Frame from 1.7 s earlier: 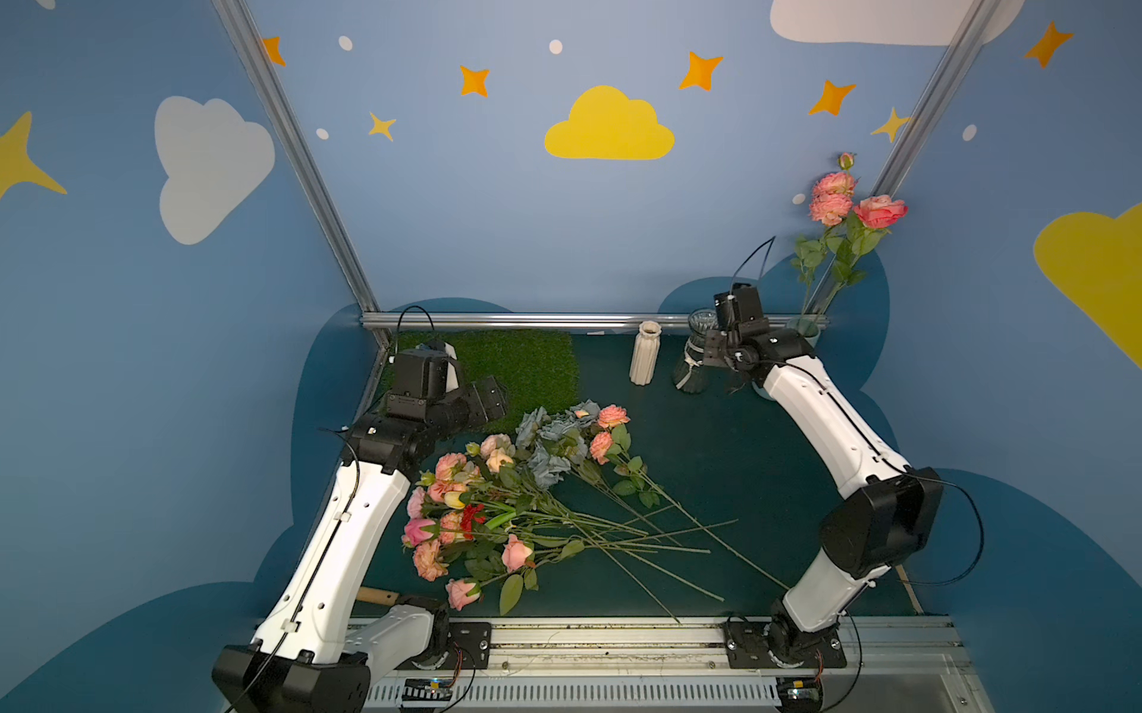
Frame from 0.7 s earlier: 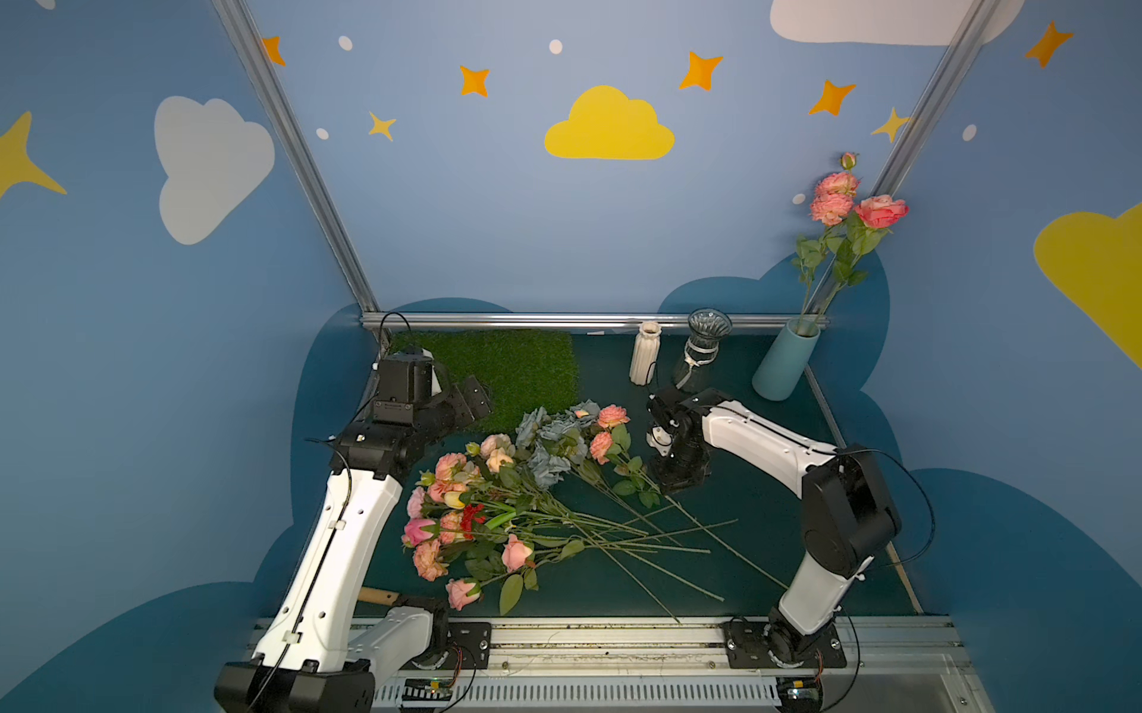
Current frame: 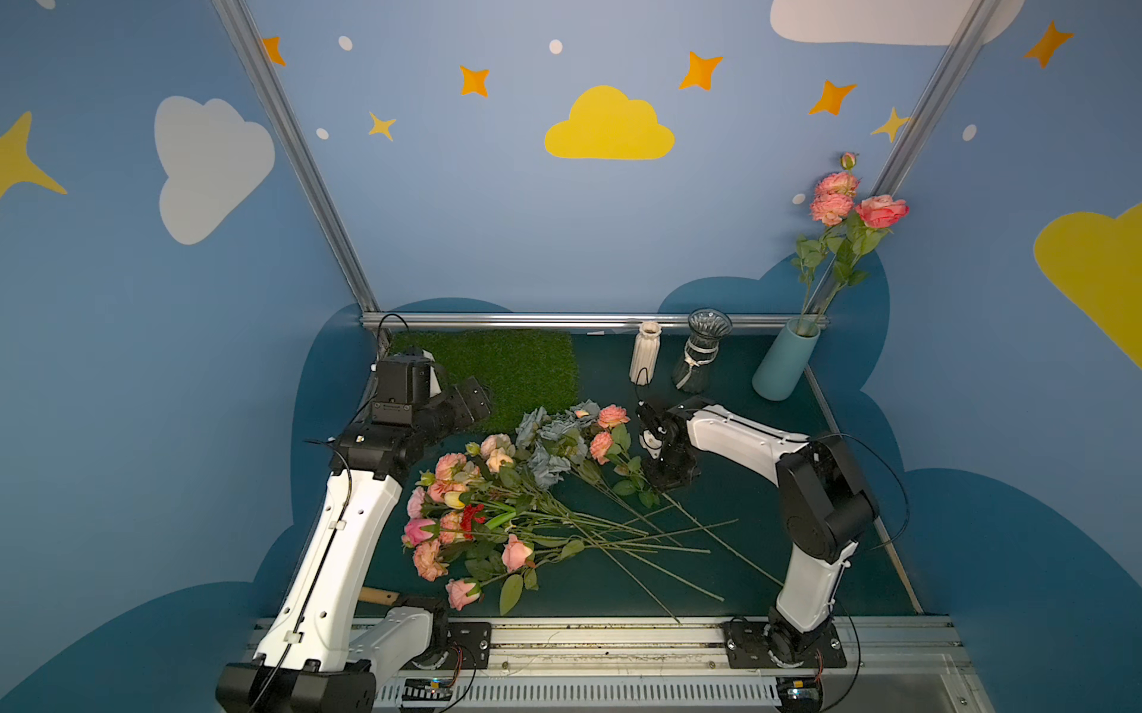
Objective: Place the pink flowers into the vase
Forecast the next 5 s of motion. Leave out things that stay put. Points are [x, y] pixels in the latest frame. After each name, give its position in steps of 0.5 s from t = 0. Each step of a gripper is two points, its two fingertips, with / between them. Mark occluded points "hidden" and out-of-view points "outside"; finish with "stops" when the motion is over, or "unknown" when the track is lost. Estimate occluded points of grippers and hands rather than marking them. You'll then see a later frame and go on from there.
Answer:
pink two-bloom peony stem: [639, 471] [639, 471] [641, 469] [649, 461] [643, 449] [633, 423] [632, 386] [639, 348] [667, 287] [741, 230] [821, 213]
right gripper: [649, 494]/[667, 483] [651, 494]/[664, 486] [654, 494]/[663, 489] [659, 489]/[666, 486] [655, 479]/[662, 476] [644, 460]/[651, 456] [637, 427]/[645, 422] [642, 397]/[649, 394] [659, 359]/[668, 358] [695, 332]/[704, 332] [745, 319]/[754, 323]

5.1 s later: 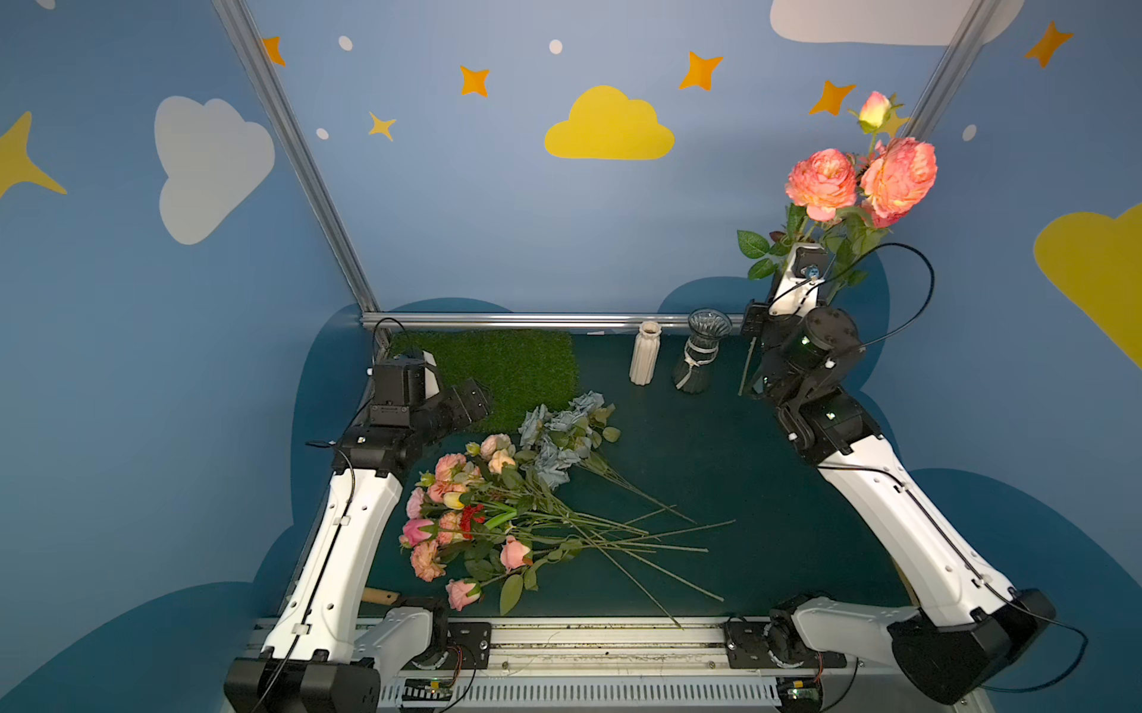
pink two-bloom peony stem: [835, 210] [842, 229] [869, 244] [888, 233] [887, 226] [881, 226] [876, 226] [856, 246] [849, 265] [853, 277] [829, 289]
right gripper: [755, 317]/[764, 321] [759, 324]/[768, 328] [769, 326]/[778, 330] [778, 310]/[787, 314] [783, 303]/[792, 307] [785, 303]/[794, 307] [788, 303]/[797, 307] [784, 312]/[793, 315] [781, 320]/[793, 324] [770, 329]/[782, 341] [739, 352]/[742, 379]

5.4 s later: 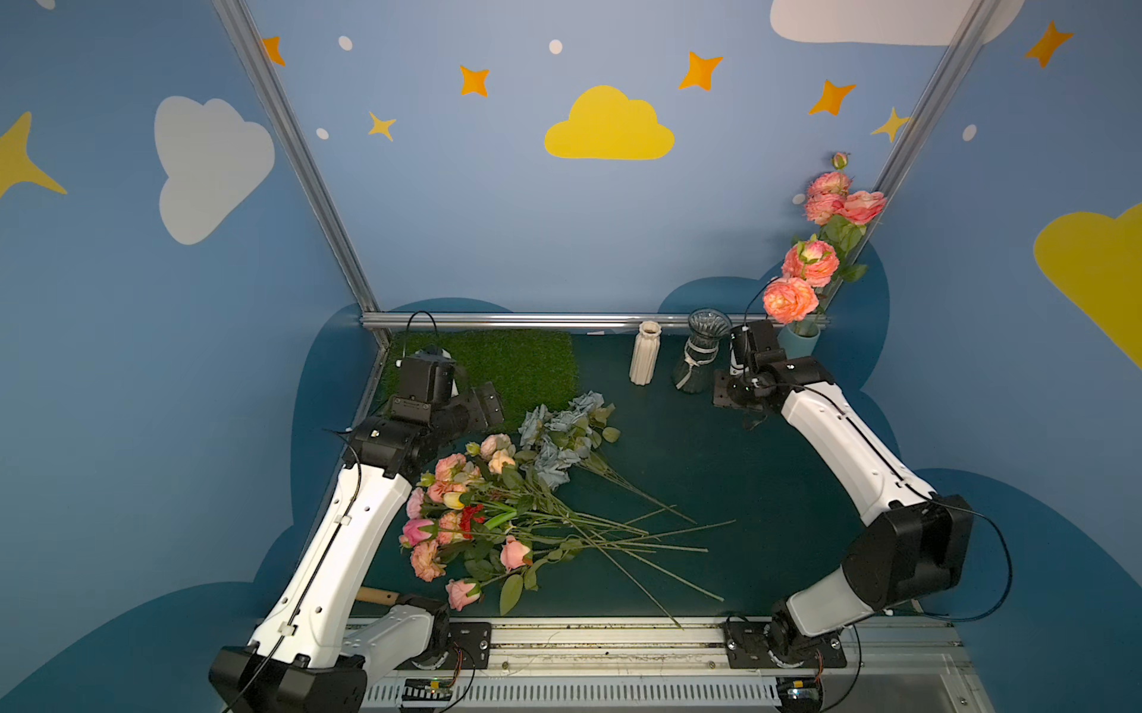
cream rose stem: [541, 501] [541, 501] [541, 501] [541, 501] [543, 501] [546, 501] [545, 466] [554, 425] [566, 365] [582, 346] [614, 377]
left gripper: [493, 383]/[501, 421] [534, 412]/[539, 449] [567, 469]/[567, 504] [557, 467]/[553, 501] [534, 453]/[536, 484] [512, 438]/[519, 467] [505, 431]/[517, 459] [507, 418]/[519, 439] [503, 413]/[513, 426] [488, 420]/[498, 440] [484, 422]/[494, 444]
right gripper: [717, 376]/[719, 405] [671, 412]/[676, 438] [635, 456]/[644, 481] [605, 496]/[619, 517] [594, 516]/[606, 524] [583, 537]/[592, 531] [590, 516]/[598, 512] [602, 494]/[609, 490] [609, 439]/[616, 435] [615, 398]/[622, 394] [633, 411]/[642, 404]

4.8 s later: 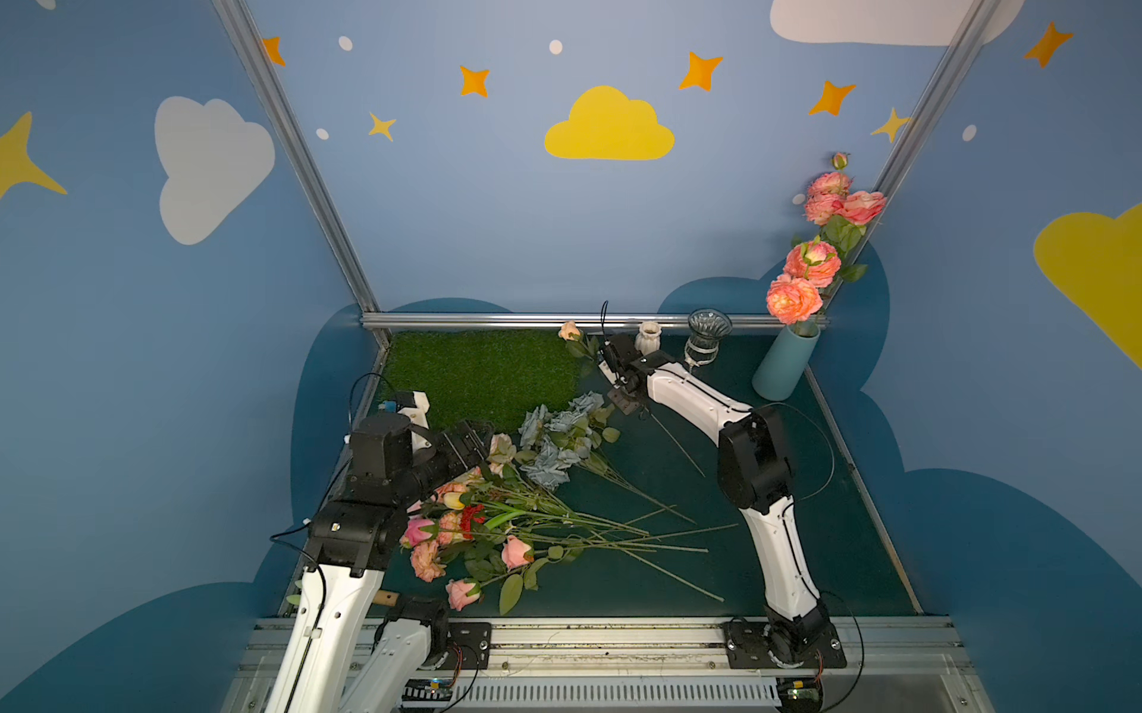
cream rose stem: [605, 369] [621, 383] stops
blue-grey flower bunch: [573, 442] [573, 442] [573, 442] [573, 442] [571, 442] [578, 415] [594, 392] [617, 389] [636, 421] [606, 424] [584, 433]
right gripper: [628, 406]/[635, 401] [633, 425]/[645, 416] [619, 463]/[637, 452] [614, 483]/[632, 471] [624, 486]/[633, 479] [625, 478]/[632, 473] [632, 457]/[640, 451] [650, 448]/[657, 443] [669, 475]/[676, 470] [650, 480]/[657, 474] [636, 481]/[643, 476]

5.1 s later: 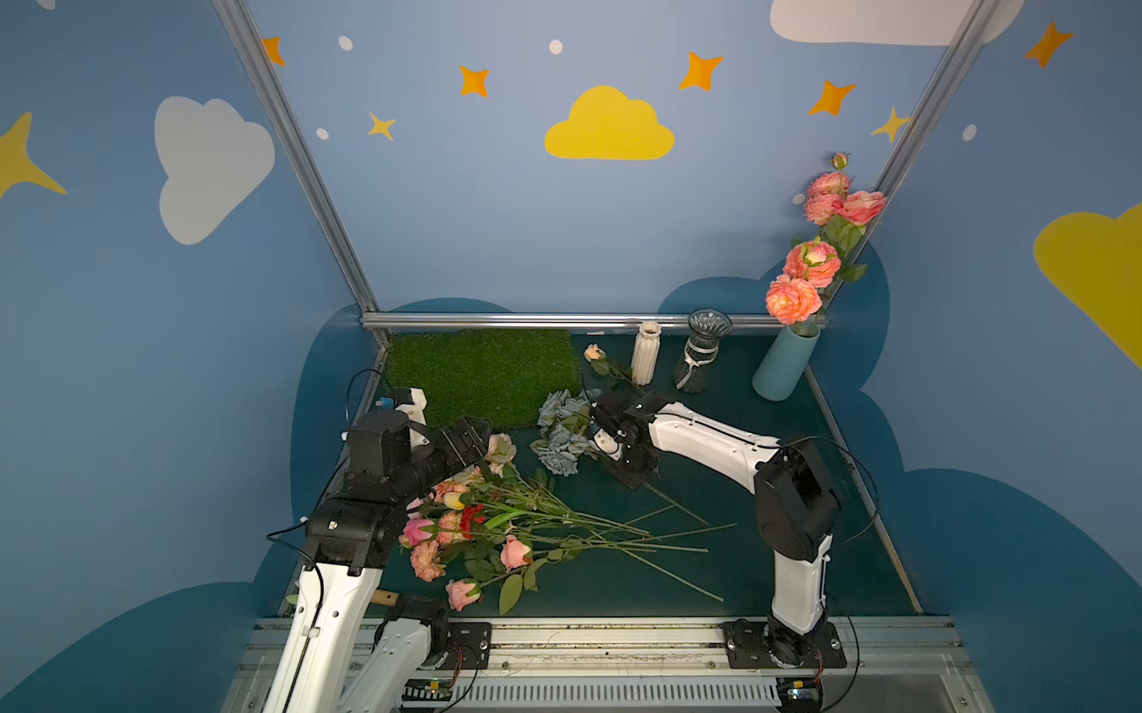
blue-grey flower bunch: [580, 435] [603, 421] [603, 430] stops
left gripper: [482, 419]/[494, 440] [476, 421]/[489, 442] [462, 421]/[478, 447] [460, 417]/[478, 444] stops
right gripper: [633, 481]/[641, 476] [646, 458]/[655, 451] [633, 474]/[653, 460] [573, 512]/[587, 494] [576, 541]/[587, 520] [582, 557]/[591, 537] [591, 554]/[600, 537] [591, 558]/[600, 540] [591, 560]/[598, 542] [586, 561]/[592, 545] [585, 559]/[589, 548]

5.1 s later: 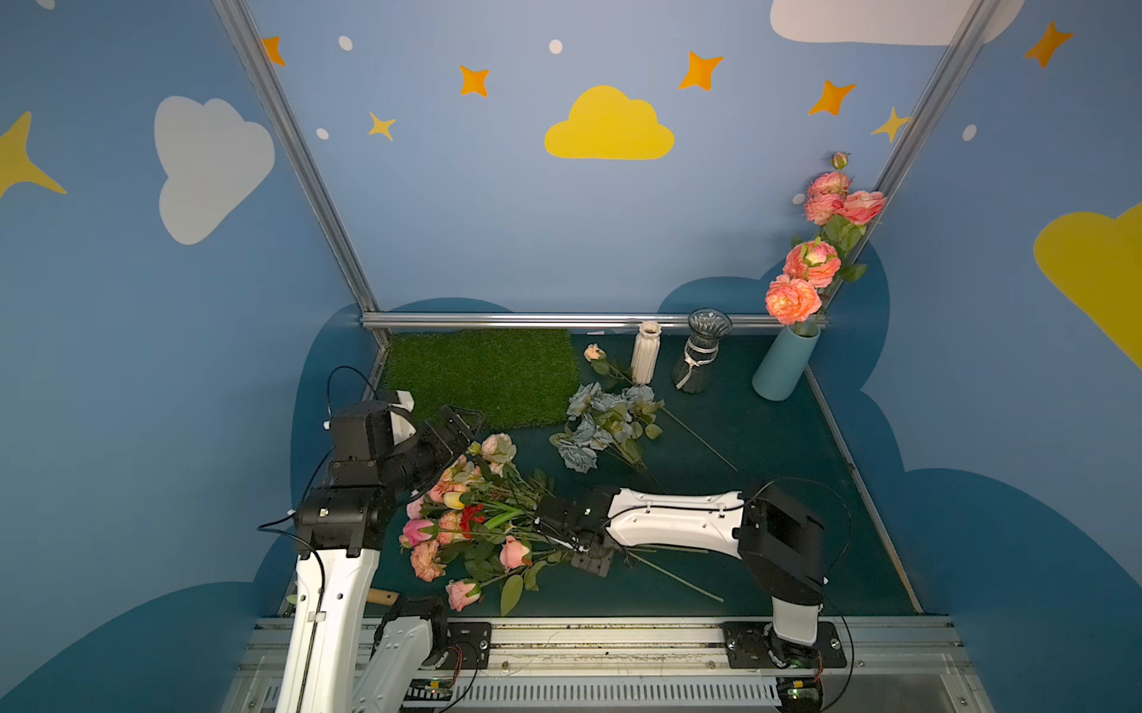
single pink rose stem: [551, 551] [557, 544] [562, 500] [582, 385] [587, 242] [630, 157] [652, 202] [674, 247] [678, 270] [671, 274] [669, 275]
right gripper: [585, 558]/[589, 549] [585, 556]/[589, 549] [592, 526]/[595, 518] [628, 446]/[633, 438] [633, 342]/[641, 337] [655, 282]/[664, 278] [667, 298]/[676, 295] [679, 314]/[688, 312] [675, 333]/[691, 328] [638, 395]/[660, 386] [591, 484]/[608, 467]

